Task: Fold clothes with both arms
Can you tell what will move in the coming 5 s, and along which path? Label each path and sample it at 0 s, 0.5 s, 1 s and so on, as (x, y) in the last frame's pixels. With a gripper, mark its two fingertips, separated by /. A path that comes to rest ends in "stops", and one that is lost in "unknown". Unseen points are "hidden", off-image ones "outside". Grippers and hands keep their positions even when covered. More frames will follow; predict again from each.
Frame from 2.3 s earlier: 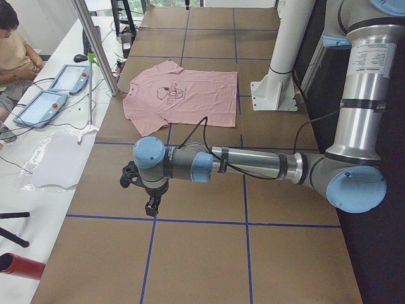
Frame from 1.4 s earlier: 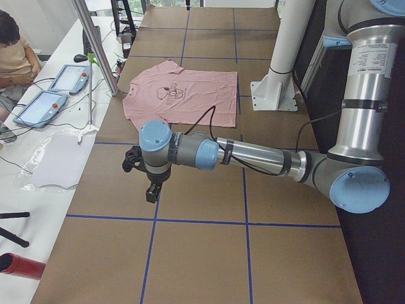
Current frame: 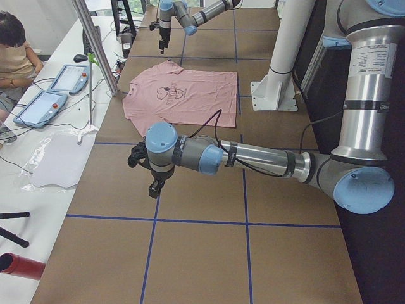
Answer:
robot's left gripper: (158, 194)/(169, 174) (158, 192)/(169, 172) (158, 191)/(169, 171) (161, 194)/(172, 174) (162, 194)/(172, 174) (162, 193)/(172, 173) (164, 190)/(174, 170) (161, 176)/(172, 157) (154, 150)/(163, 134) (146, 142)/(154, 129) (142, 141)/(147, 133)
robot's right gripper: (163, 54)/(167, 49) (167, 60)/(171, 55) (170, 62)/(173, 59) (170, 62)/(171, 61) (168, 62)/(168, 62) (164, 71)/(164, 71) (164, 76)/(164, 76) (159, 71)/(164, 66) (167, 52)/(173, 49) (176, 43)/(181, 41) (180, 42)/(185, 40)

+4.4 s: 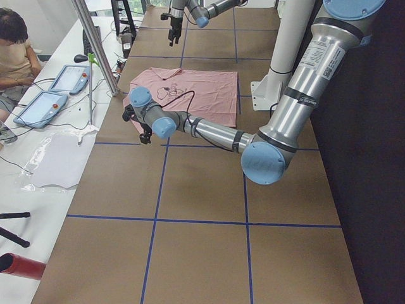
robot's left gripper: (148, 142)/(156, 128) (142, 142)/(148, 131) (140, 140)/(145, 132) (141, 140)/(145, 133) (142, 140)/(146, 134) (145, 137)/(146, 136) (145, 125)/(145, 125) (153, 112)/(153, 112) (154, 104)/(154, 104) (149, 104)/(149, 104) (146, 107)/(146, 106)
robot's right gripper: (173, 45)/(178, 43) (180, 42)/(184, 40) stops

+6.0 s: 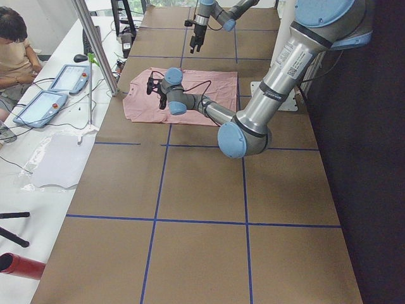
robot's left gripper: (161, 107)/(163, 94) (167, 108)/(169, 95) (168, 109)/(170, 96) (168, 109)/(170, 96) (168, 110)/(169, 96) (168, 110)/(169, 96) (192, 110)/(191, 96) (219, 121)/(216, 109) (228, 127)/(224, 116) (235, 128)/(232, 119) (236, 129)/(233, 121)
robot's right gripper: (192, 54)/(198, 52) (220, 65)/(226, 63) (235, 72)/(241, 68) (237, 74)/(241, 70) (237, 74)/(239, 72) (237, 72)/(237, 72) stops

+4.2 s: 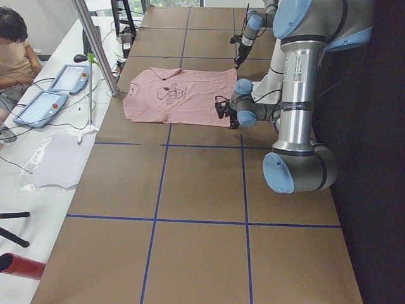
pink T-shirt: (181, 96) (181, 96) (181, 96) (181, 96) (183, 96) (186, 95) (186, 95) (182, 96) (175, 96) (168, 97) (166, 97)
robot's left gripper: (232, 128)/(228, 117) (236, 129)/(233, 120) (236, 129)/(234, 122) (235, 125)/(235, 125) (234, 118)/(234, 118) (241, 105)/(241, 105) (246, 97)/(246, 97) (215, 101)/(215, 101) (180, 110)/(180, 110) (158, 116)/(158, 116) (149, 117)/(149, 117)
robot's right gripper: (236, 69)/(236, 69) (236, 69)/(236, 69) (236, 69)/(236, 69) (236, 69)/(236, 69) (236, 68)/(236, 68) (238, 64)/(238, 64) (240, 57)/(240, 57) (216, 60)/(216, 60) (185, 60)/(185, 60) (167, 62)/(167, 62) (162, 64)/(162, 64)

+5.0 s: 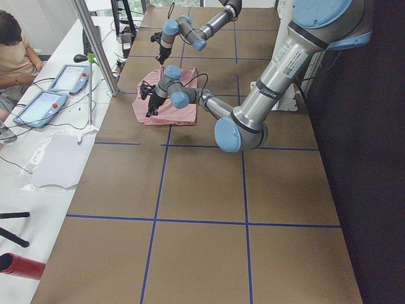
robot's left gripper: (149, 117)/(149, 117) (146, 119)/(146, 119) (148, 121)/(147, 116) (155, 117)/(155, 108) (157, 113)/(157, 104) (160, 110)/(160, 101) stops
robot's right gripper: (162, 65)/(162, 65) (159, 66)/(159, 66) (162, 71)/(165, 69) (163, 63)/(170, 58) (162, 55)/(169, 50) (173, 54)/(180, 49) (186, 64)/(194, 60) (188, 69)/(195, 65) (191, 72)/(196, 68) (193, 71)/(194, 71) (197, 67)/(197, 67)

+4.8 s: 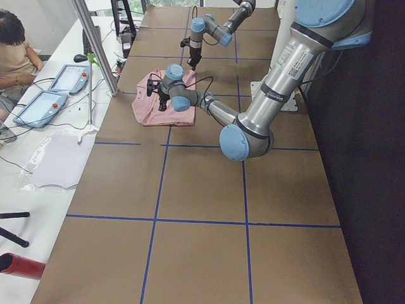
pink T-shirt: (165, 98) (180, 93) (195, 88) (211, 84) stops
robot's left gripper: (160, 110)/(161, 101) (161, 108)/(161, 98) (162, 103)/(163, 93) (175, 99)/(175, 89) (195, 96)/(194, 86) (204, 100)/(202, 91) (209, 106)/(207, 97) (213, 112)/(210, 104) (212, 116)/(210, 108) (212, 116)/(210, 110) (211, 113)/(211, 113)
robot's right gripper: (194, 71)/(194, 70) (209, 63)/(209, 63) (242, 59)/(242, 59) (245, 60)/(248, 56) (223, 52)/(230, 47) (213, 46)/(222, 43) (207, 44)/(215, 41) (204, 45)/(212, 41) stops

